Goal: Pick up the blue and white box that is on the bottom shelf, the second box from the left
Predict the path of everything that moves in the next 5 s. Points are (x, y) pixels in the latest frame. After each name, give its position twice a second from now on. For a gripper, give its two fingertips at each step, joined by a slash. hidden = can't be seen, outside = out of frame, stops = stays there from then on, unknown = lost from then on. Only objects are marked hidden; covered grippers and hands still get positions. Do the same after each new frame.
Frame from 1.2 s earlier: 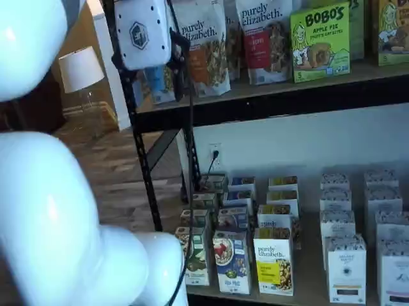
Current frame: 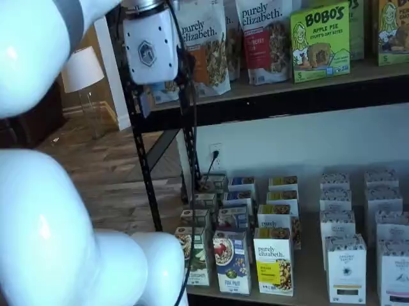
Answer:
gripper: (147, 112)/(183, 109) (156, 131)/(190, 128) (159, 153)/(193, 151) (161, 171)/(193, 170) (163, 186)/(194, 185) (164, 199)/(195, 200) (171, 211)/(200, 212) (178, 220)/(207, 221) (181, 228)/(209, 228) (186, 227)/(212, 227) (188, 227)/(214, 226)

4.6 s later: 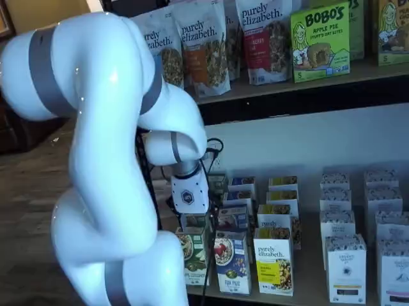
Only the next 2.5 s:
gripper: (186, 227)/(213, 227) (188, 226)/(213, 226) (190, 228)/(215, 228) (197, 234)/(221, 235) (203, 237)/(226, 237) (208, 236)/(230, 236)

